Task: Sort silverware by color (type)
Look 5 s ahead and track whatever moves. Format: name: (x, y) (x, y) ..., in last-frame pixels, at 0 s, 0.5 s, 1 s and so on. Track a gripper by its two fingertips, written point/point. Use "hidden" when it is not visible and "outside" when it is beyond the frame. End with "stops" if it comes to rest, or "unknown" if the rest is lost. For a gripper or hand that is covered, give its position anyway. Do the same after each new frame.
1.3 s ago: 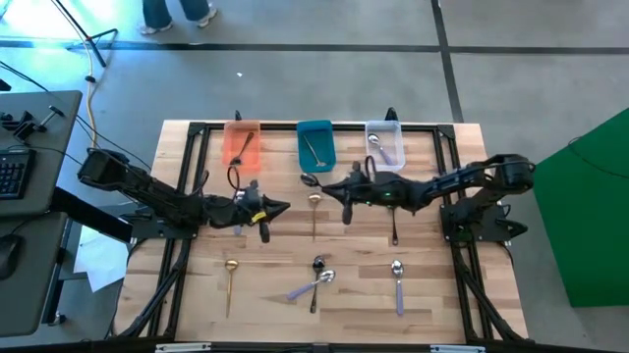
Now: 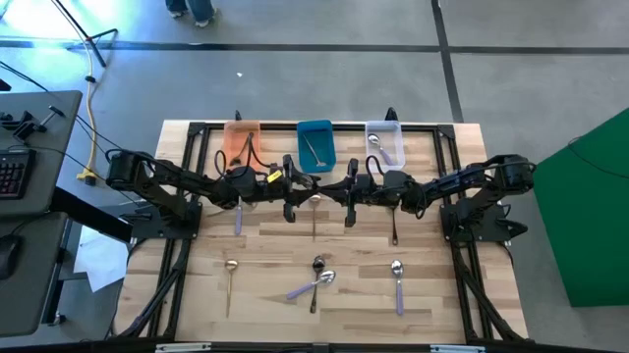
black spoon: (317, 187) hidden hidden hidden hidden (240, 150) (242, 152) stops
robot's left gripper: (321, 179)/(322, 188) (321, 186)/(322, 186) (313, 177)/(313, 177) (265, 151)/(265, 151) (237, 138)/(238, 138) (241, 143)/(241, 143) (241, 148)/(242, 149) (236, 140)/(240, 143) (257, 145)/(258, 145) (268, 185)/(268, 186) (252, 202)/(255, 209)
robot's right gripper: (320, 190)/(320, 190) (320, 191)/(320, 189) (320, 188)/(322, 177) (321, 185)/(324, 174) (322, 181)/(325, 170) (322, 182)/(326, 172) (322, 183)/(326, 172) (323, 185)/(326, 174) (328, 189)/(328, 188) (330, 198)/(331, 196) (330, 199)/(331, 195)

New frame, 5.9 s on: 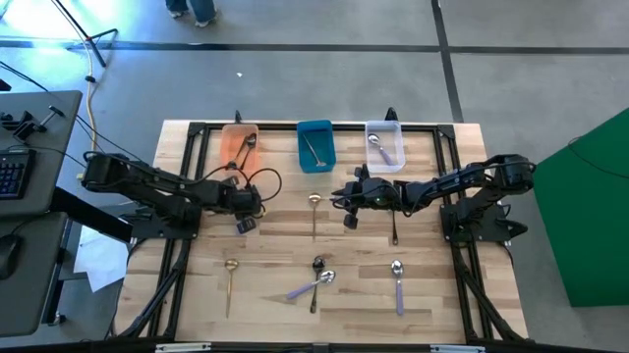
gold spoon: hidden hidden hidden hidden (306, 148) (316, 128) (315, 135) (316, 144) (318, 149) stops
robot's left gripper: (247, 202)/(249, 206) (251, 202)/(252, 202) (267, 201)/(267, 201) (298, 187)/(298, 187) (311, 132)/(311, 132) (320, 116)/(320, 117) (319, 127)/(319, 127) (317, 132)/(318, 132) (316, 129)/(318, 131) (320, 145)/(320, 146) (326, 164)/(326, 165)
robot's right gripper: (330, 199)/(331, 195) (330, 199)/(331, 195) (330, 199)/(331, 195) (329, 198)/(330, 194) (331, 192)/(332, 188) (333, 180)/(335, 176) (335, 175)/(337, 171) (335, 175)/(337, 171) (335, 175)/(337, 171) (338, 172)/(339, 170) (336, 182)/(336, 182)

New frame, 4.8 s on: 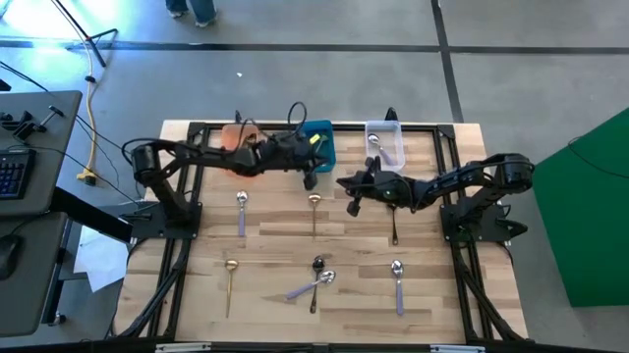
robot's left gripper: (330, 159)/(330, 159) (320, 169)/(320, 169) (319, 170)/(319, 170) (318, 169)/(318, 169) (313, 170)/(313, 170) (313, 170)/(313, 170) (305, 174)/(305, 174) (293, 172)/(293, 172) stops
robot's right gripper: (337, 180)/(337, 180) (334, 179)/(334, 179) (327, 169)/(327, 169) (327, 170)/(327, 170) (329, 171)/(329, 171) (329, 171)/(329, 171) (329, 173)/(329, 173) (343, 187)/(344, 185) (343, 220)/(345, 207) (329, 269)/(329, 252) (324, 289)/(324, 273)

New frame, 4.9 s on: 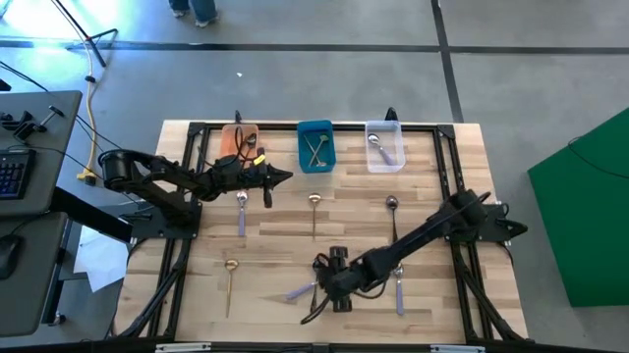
purple-handled spoon: (312, 284) (310, 283) (316, 283) (325, 254) (369, 169) (382, 136) (381, 139) (380, 145) stops
robot's right gripper: (325, 290)/(324, 273) (326, 285)/(326, 273) (330, 285)/(330, 276) (336, 255)/(338, 245) (381, 163)/(387, 158) (392, 142)/(400, 139) (385, 153)/(393, 151) (383, 156)/(391, 153) (381, 152)/(388, 148) (350, 140)/(350, 140) (321, 156)/(321, 156)

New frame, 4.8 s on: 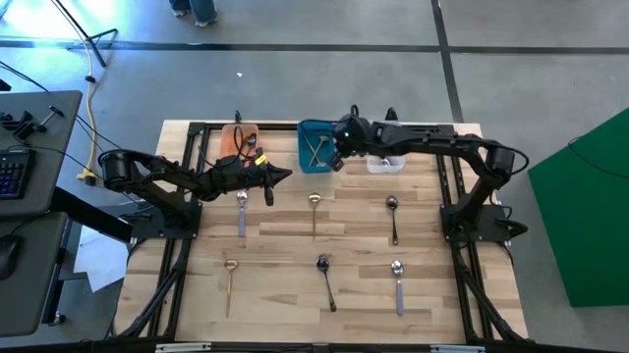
black spoon: (393, 219) (393, 219) (393, 219) (393, 219) (368, 200) (346, 180) (339, 167) (333, 155) (332, 146) (321, 143) (277, 139)
robot's left gripper: (292, 172)/(292, 172) (292, 172)/(292, 172) (292, 173)/(292, 173) (291, 177)/(291, 177) (290, 179)/(290, 179) (303, 174)/(304, 177) (329, 160)/(332, 170) (339, 165)/(340, 168) (336, 157)/(336, 157) (327, 153)/(327, 153) (268, 147)/(268, 147)
robot's right gripper: (336, 144)/(336, 144) (330, 176)/(330, 176) (386, 215)/(389, 214) (389, 215)/(397, 214) (367, 198)/(368, 198) (333, 164)/(333, 164) (331, 153)/(331, 153) (331, 152)/(331, 152) (332, 148)/(334, 145) (334, 150)/(342, 140) (343, 146)/(348, 141)

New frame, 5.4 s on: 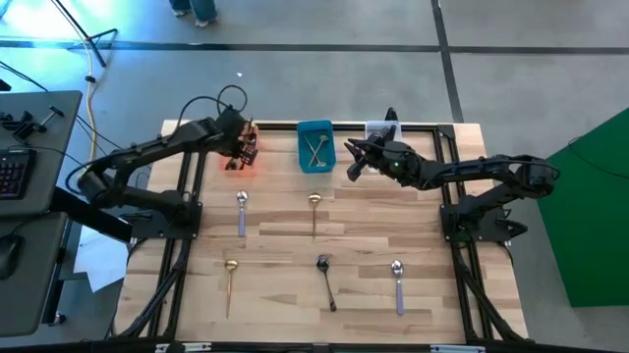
purple-handled spoon: (242, 213) (242, 213) (242, 213) (242, 213) (242, 213) (242, 213) (242, 213) (246, 212) (261, 207) (287, 186) (310, 165)
robot's left gripper: (240, 148)/(240, 148) (236, 155)/(236, 155) (235, 152)/(239, 154) (238, 140)/(242, 143) (255, 172)/(257, 173) (233, 212)/(236, 214) (237, 204)/(248, 205) (243, 200)/(248, 201) (266, 199)/(266, 199) (289, 175)/(289, 175) (313, 158)/(313, 158)
robot's right gripper: (345, 143)/(347, 140) (345, 143)/(347, 141) (345, 143)/(347, 141) (345, 143)/(347, 141) (348, 136)/(350, 134) (349, 134)/(351, 132) (348, 134)/(350, 132) (348, 134)/(350, 132) (348, 135)/(350, 132) (340, 149)/(343, 144) (325, 163)/(332, 154)

